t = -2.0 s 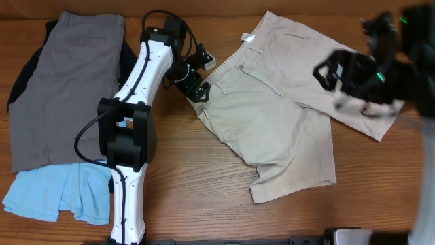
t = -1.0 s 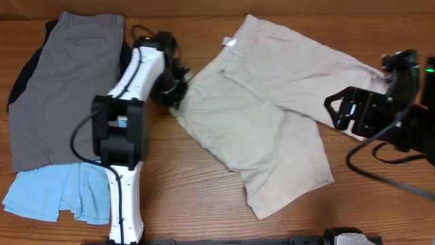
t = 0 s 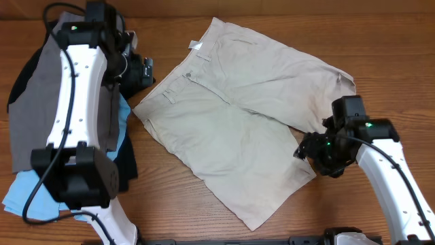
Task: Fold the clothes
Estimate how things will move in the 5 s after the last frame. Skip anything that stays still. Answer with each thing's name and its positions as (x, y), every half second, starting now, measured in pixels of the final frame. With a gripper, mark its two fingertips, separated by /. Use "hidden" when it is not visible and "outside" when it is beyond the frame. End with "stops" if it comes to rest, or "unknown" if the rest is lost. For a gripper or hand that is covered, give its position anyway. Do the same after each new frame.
beige shorts: (246, 114) (246, 114) (248, 114) (253, 113) (270, 112) stops
robot's left gripper: (118, 82)/(152, 80) (119, 77)/(153, 76) (119, 76)/(153, 74) (119, 76)/(153, 74) (126, 77)/(160, 77) (126, 85)/(160, 85) (137, 109)/(173, 113) (143, 128)/(176, 118) (159, 149)/(179, 131) (171, 138)/(171, 137) (171, 138)/(172, 137)
robot's right gripper: (295, 156)/(313, 166) (293, 168)/(293, 168) (293, 171)/(293, 171) (311, 163)/(311, 163) (353, 139)/(355, 142) (365, 105)/(381, 122) (343, 144)/(368, 167) (328, 176)/(348, 207) (328, 185)/(338, 218) (328, 185)/(337, 216) (318, 183)/(325, 213)

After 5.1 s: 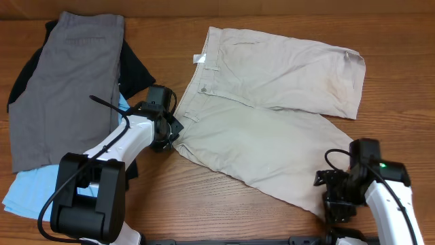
beige shorts: (273, 112) (273, 112) (271, 110) (266, 108) (256, 113) (253, 114) (252, 110) (253, 104) (254, 99) stops
robot's left gripper: (171, 138)/(172, 137) (171, 138)/(172, 137) (170, 137)/(170, 137) (156, 129)/(156, 128) (145, 129)/(145, 129) (144, 129)/(144, 129) (154, 86)/(154, 86) (158, 66)/(158, 66) (156, 56)/(162, 52) (140, 54)/(165, 40) (148, 24)/(182, 26)
robot's right gripper: (315, 187)/(321, 216) (307, 196)/(311, 221) (308, 206)/(308, 206) (333, 180)/(333, 180) (352, 178)/(352, 178) (353, 146)/(353, 146) (338, 111)/(338, 111) (334, 93)/(334, 93) (335, 81)/(337, 82) (334, 67)/(357, 89) (325, 75)/(352, 94)

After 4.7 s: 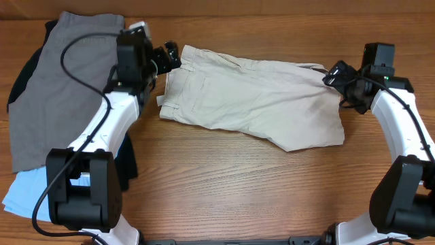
beige shorts: (254, 99) (254, 99) (254, 99) (251, 97) (238, 91) (231, 91) (231, 91) (231, 91) (232, 92) stops
robot's left gripper: (148, 55)/(176, 46) (158, 28)/(189, 32) (180, 48)/(197, 51) (185, 52)/(186, 52) (159, 41)/(159, 41) (154, 61)/(155, 61) (155, 67)/(155, 67) (155, 67)/(155, 67) (152, 67)/(152, 67) (138, 77)/(139, 77) (133, 124)/(133, 124)
robot's right gripper: (327, 77)/(352, 98) (323, 78)/(351, 96) (323, 80)/(351, 97) (323, 80)/(351, 97) (323, 80)/(351, 97) (307, 63)/(333, 79) (301, 65)/(312, 80) (292, 70)/(297, 78) (299, 77)/(299, 77) (325, 69)/(325, 69) (334, 115)/(334, 115)

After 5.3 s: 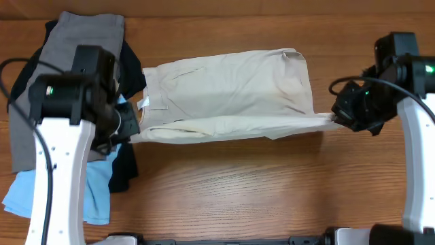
beige shorts: (230, 97) (240, 118) (240, 118) (240, 118) (240, 118) (241, 119) stops
robot's left gripper: (125, 137)/(125, 137) (116, 152)/(116, 152) (159, 163)/(168, 162) (195, 187)/(205, 189) (204, 196)/(220, 205) (208, 203)/(223, 219) (209, 182)/(222, 201) (218, 192)/(224, 215) (213, 189)/(221, 211) (208, 195)/(218, 212) (215, 204)/(215, 205)
robot's right gripper: (334, 120)/(334, 120) (341, 130)/(341, 130) (343, 129)/(343, 130) (343, 129)/(343, 129) (342, 129)/(342, 129) (342, 129)/(342, 129) (342, 128)/(342, 128) stops

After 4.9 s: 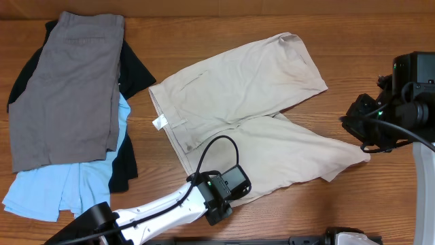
beige shorts: (243, 121) (243, 121) (245, 103) (244, 101) (244, 101) (243, 101) (243, 99) (243, 97) (246, 101) (249, 105) (247, 107)
robot's left gripper: (210, 197)/(217, 209) (207, 201)/(208, 202) (186, 155)/(187, 155) (184, 143)/(185, 143) (177, 138)/(178, 139) (177, 137)/(178, 137) (177, 139)/(177, 139) (176, 131)/(176, 131) (168, 127)/(168, 128) (157, 145)/(158, 145) (149, 144)/(150, 144)
robot's right gripper: (343, 126)/(345, 127) (343, 126)/(345, 127) (322, 143)/(332, 151) (311, 161)/(324, 175) (317, 176)/(326, 190) (311, 181)/(319, 194) (319, 182)/(319, 183) (338, 150)/(339, 150) (356, 125)/(356, 125) (360, 134)/(361, 134) (349, 104)/(349, 104)

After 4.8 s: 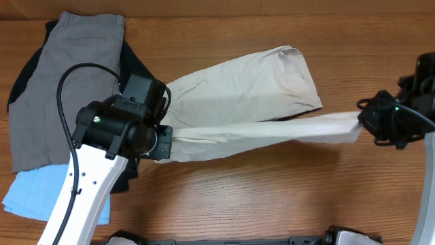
beige shorts: (250, 108) (242, 107) (235, 106) (228, 105) stops
robot's left gripper: (155, 146)/(156, 146) (146, 127)/(147, 127) (145, 117)/(146, 117) (142, 99)/(143, 99) (141, 99)/(150, 97) (119, 101)/(151, 94) (134, 119)/(163, 110) (137, 122)/(165, 115) (139, 120)/(166, 115) (144, 117)/(162, 113) (159, 111)/(160, 111)
robot's right gripper: (361, 122)/(361, 122) (331, 86)/(331, 86) (319, 78)/(319, 78) (308, 66)/(308, 66) (294, 70)/(298, 71) (288, 63)/(317, 75) (294, 65)/(325, 71) (292, 65)/(323, 71) (292, 62)/(323, 68) (292, 64)/(321, 70) (292, 65)/(320, 71)

